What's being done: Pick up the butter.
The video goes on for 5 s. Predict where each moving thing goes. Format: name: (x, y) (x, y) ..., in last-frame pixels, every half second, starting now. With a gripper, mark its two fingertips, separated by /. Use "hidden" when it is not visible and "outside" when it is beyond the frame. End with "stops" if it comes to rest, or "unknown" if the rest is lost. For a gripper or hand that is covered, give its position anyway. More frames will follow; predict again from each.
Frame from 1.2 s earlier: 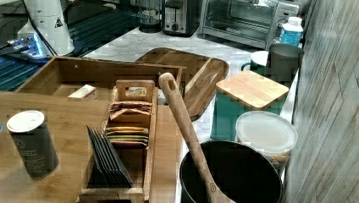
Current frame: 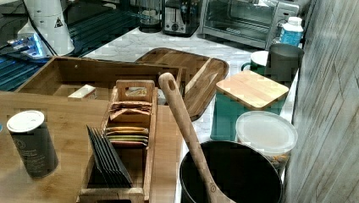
stick of butter: (80, 96) (80, 96) (80, 96) (80, 96) (80, 96) (80, 96) (80, 96) (81, 95) (96, 76) (115, 53) (134, 29)
black robot gripper: outside outside (108, 40)/(141, 50) (95, 51)/(129, 61) (82, 62)/(117, 72) (68, 78)/(99, 90) (62, 89)/(87, 100) (68, 93)/(83, 100) (87, 75)/(100, 81) (109, 51)/(122, 57) (131, 27)/(144, 34)

